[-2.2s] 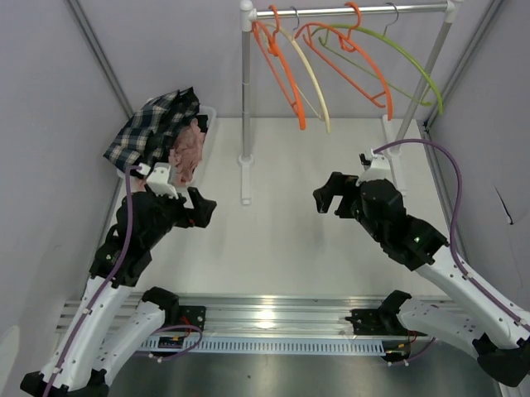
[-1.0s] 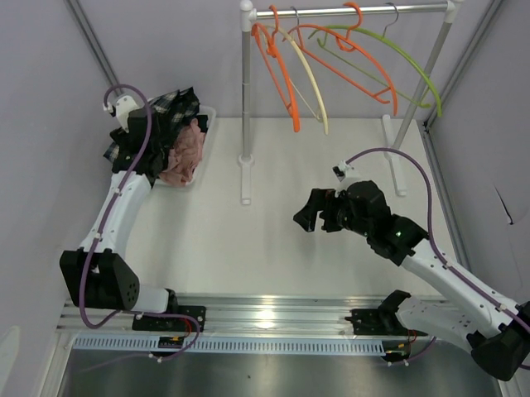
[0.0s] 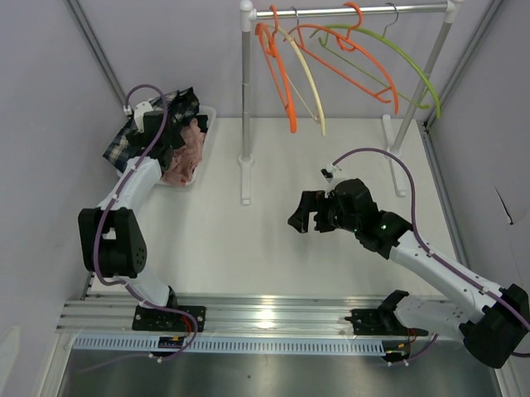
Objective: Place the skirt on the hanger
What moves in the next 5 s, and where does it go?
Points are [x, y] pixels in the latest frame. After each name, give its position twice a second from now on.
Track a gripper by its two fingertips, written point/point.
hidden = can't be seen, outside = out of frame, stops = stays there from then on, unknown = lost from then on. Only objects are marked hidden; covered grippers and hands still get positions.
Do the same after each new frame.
dark plaid skirt: [153, 130] [155, 132] [170, 147] [207, 183] [255, 219] [250, 224] [253, 231] [287, 246] [284, 241] [284, 241] [290, 236]
robot's left gripper: [149, 153]/[172, 140] [157, 146]/[157, 146] [170, 136]/[170, 136] [221, 171]/[221, 171] [273, 212]/[273, 212] [257, 216]/[257, 216] [300, 224]/[300, 224] [293, 200]/[314, 203] [204, 187]/[226, 181] [199, 199]/[222, 194] [204, 205]/[226, 202]
robot's right gripper: [289, 221]/[313, 218] [289, 222]/[313, 218] [290, 212]/[314, 208] [300, 203]/[325, 200] [313, 202]/[339, 199] [305, 221]/[330, 219] [313, 218]/[340, 218] [316, 210]/[342, 212] [244, 269]/[268, 256] [227, 283]/[249, 268] [250, 264]/[250, 264]

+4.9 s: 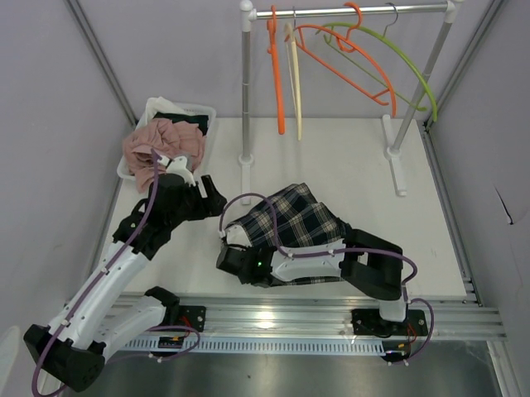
dark plaid skirt: [284, 241] [308, 222] [313, 224] [319, 220] [326, 217] [328, 217] [331, 220] [333, 222] [335, 224] stops
robot's left gripper: [202, 203]/[225, 200] [219, 212]/[232, 211] [244, 213]/[256, 214] [249, 215]/[266, 217] [248, 216]/[266, 218] [243, 212]/[260, 207] [254, 207]/[268, 201] [253, 201]/[267, 193] [257, 206]/[270, 197] [254, 200]/[266, 189] [263, 207]/[275, 196]
robot's right gripper: [244, 270]/[248, 268] [276, 215]/[276, 215] [294, 210]/[294, 210] [324, 187]/[324, 187] [334, 180]/[334, 180] [334, 182]/[334, 182] [340, 185]/[340, 185] [342, 186]/[342, 186] stops

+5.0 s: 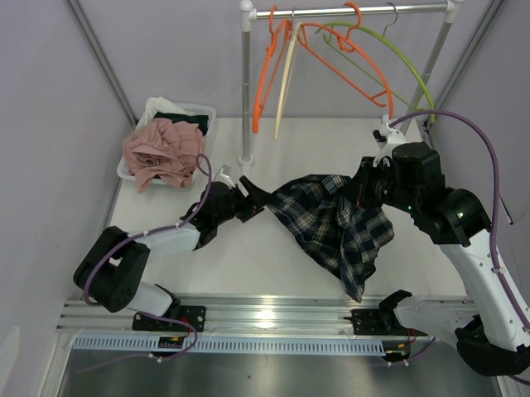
dark plaid skirt: [336, 227] [339, 227] [319, 197] [302, 215] [300, 223] stops
green hanger: [380, 63] [380, 63] [380, 63] [379, 65] [379, 65] [380, 64] [380, 64] [380, 64] [380, 65] [377, 66] [366, 69]
robot's left gripper: [264, 208]/[275, 197] [275, 205]/[275, 205] [246, 143]/[246, 143] [236, 191]/[236, 191] [238, 230]/[238, 230] [240, 228]/[240, 228] stops
robot's right gripper: [343, 190]/[343, 190] [344, 187]/[344, 187] [365, 138]/[365, 138] [348, 203]/[349, 203] [335, 234]/[351, 240] [334, 213]/[356, 218] [369, 121]/[395, 128] [426, 47]/[449, 56] [390, 53]/[409, 58] [382, 58]/[395, 60] [367, 63]/[374, 64]

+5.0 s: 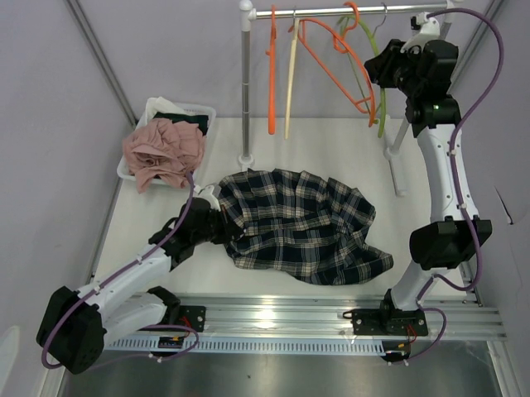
green hanger: [366, 69] [364, 68] [383, 75] [420, 92] [415, 130] [392, 165] [346, 220] [330, 244] [324, 238] [318, 234] [310, 231]
robot's left gripper: [243, 231]/[243, 231] [242, 232]/[242, 232] [242, 232]/[242, 232] [241, 233]/[241, 233] [242, 232]/[242, 232] [242, 231]/[242, 231] [241, 227]/[241, 227] [240, 221]/[240, 221] [245, 224]/[245, 224] [242, 211]/[242, 211] [247, 208]/[247, 208]
robot's right gripper: [367, 63]/[373, 64] [355, 59]/[358, 59] [379, 63]/[382, 63] [419, 74]/[422, 75] [414, 118]/[417, 118] [400, 149]/[402, 149] [347, 224]/[349, 224] [331, 245]/[332, 244] [323, 231]/[325, 230] [313, 242]/[314, 240] [309, 222]/[311, 220]

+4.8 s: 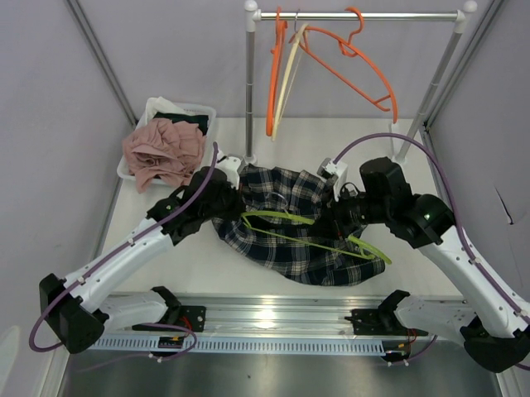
green hanger: [313, 231] [307, 231] [300, 231] [294, 231] [293, 231] [291, 231] [290, 229] [290, 226] stops
robot's left gripper: [245, 207]/[245, 207] [247, 208]/[247, 208] [249, 209]/[249, 209] [256, 211]/[260, 214] [246, 209]/[259, 216] [223, 211]/[241, 218] [226, 211]/[243, 217] [239, 211]/[239, 211] [248, 211]/[251, 213] [250, 209]/[265, 220] [260, 210]/[277, 218]
robot's right gripper: [308, 231]/[310, 229] [305, 227]/[306, 225] [294, 236]/[295, 235] [293, 234]/[294, 232] [292, 233]/[294, 232] [291, 233]/[292, 231] [289, 231]/[291, 230] [289, 228]/[290, 227] stops

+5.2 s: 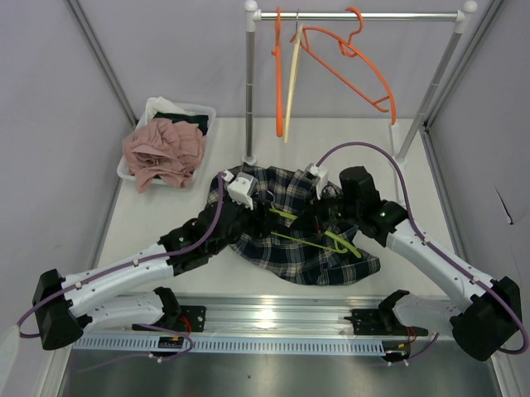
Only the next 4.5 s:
green hanger: [290, 224] [289, 224] [285, 226] [278, 230] [275, 228] [272, 223] [269, 217] [268, 210] [267, 207] [267, 205]
robot's left gripper: [262, 207]/[279, 214] [266, 204]/[282, 209] [277, 206]/[277, 206] [270, 212]/[270, 212] [268, 212]/[268, 212] [264, 209]/[264, 209] [254, 198]/[254, 198] [254, 191]/[254, 191] [252, 189]/[252, 189] [250, 187]/[250, 187]
robot's right gripper: [291, 225]/[292, 224] [290, 226]/[291, 224] [290, 226]/[291, 225] [295, 224]/[311, 214] [310, 217]/[329, 215] [328, 225]/[328, 225] [338, 231]/[338, 231] [339, 232]/[339, 232] [341, 228]/[341, 228] [344, 225]/[344, 225]

